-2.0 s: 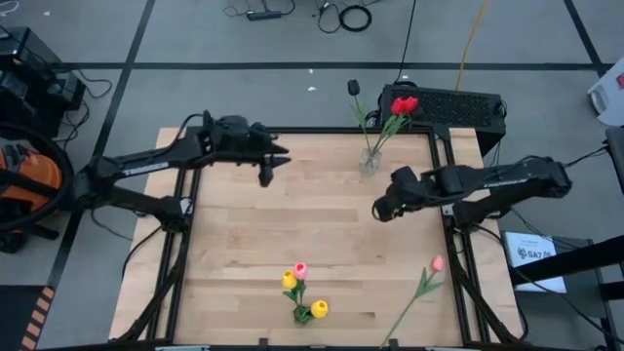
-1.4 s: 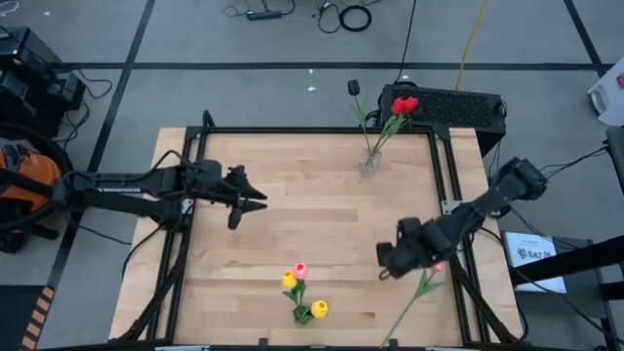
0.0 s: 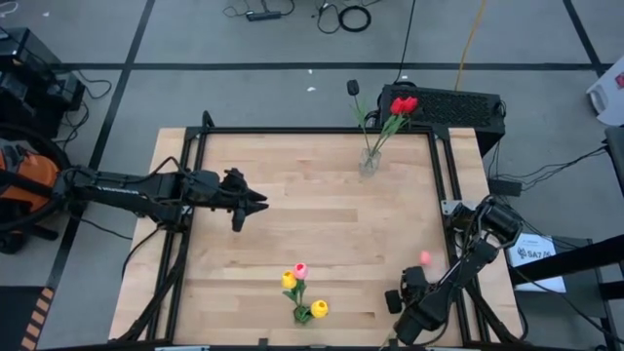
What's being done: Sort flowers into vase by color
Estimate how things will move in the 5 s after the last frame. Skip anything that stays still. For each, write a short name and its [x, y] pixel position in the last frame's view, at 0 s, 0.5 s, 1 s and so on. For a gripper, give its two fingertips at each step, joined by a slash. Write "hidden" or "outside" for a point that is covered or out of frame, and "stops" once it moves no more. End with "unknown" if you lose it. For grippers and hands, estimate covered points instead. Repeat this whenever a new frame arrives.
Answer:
pink tulip: [412, 286] [378, 237] [382, 228] [355, 236] [335, 237] [344, 229] [352, 239] [314, 263] [294, 283] [290, 287] [288, 287]
yellow tulip: [314, 311] [314, 311] [314, 311] [314, 311] [314, 311] [314, 311] [314, 311] [314, 311] [313, 325] stops
robot's right gripper: [410, 290]/[414, 289] [381, 246]/[382, 246] [382, 235]/[382, 235] [364, 240]/[364, 240] [332, 250]/[332, 250] [346, 228]/[346, 228] [350, 258]/[350, 258] [315, 276]/[315, 276] [296, 292]/[296, 291] [291, 295]/[291, 295] [292, 295]/[292, 295]

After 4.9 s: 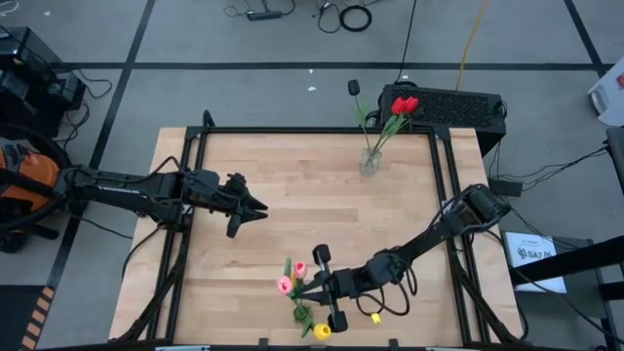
robot's left gripper: [268, 208]/[267, 215] [268, 208]/[267, 215] [268, 208]/[267, 215] [268, 208]/[267, 215] [268, 208]/[268, 215] [268, 201]/[268, 209] [269, 199]/[268, 208] [256, 201]/[255, 210] [237, 207]/[234, 216] [242, 210]/[240, 218] [243, 210]/[241, 219]
robot's right gripper: [292, 294]/[292, 294] [292, 297]/[292, 297] [293, 298]/[293, 298] [296, 304]/[295, 299] [323, 280]/[322, 272] [361, 236]/[361, 229] [363, 239]/[363, 233] [371, 224]/[371, 218] [375, 219]/[375, 213] stops

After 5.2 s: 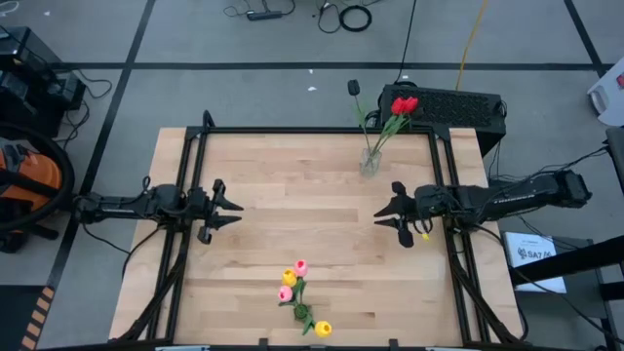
robot's right gripper: [374, 223]/[374, 217] [378, 210]/[378, 205] [390, 207]/[389, 202] [393, 215]/[391, 210] [392, 208]/[391, 203] stops

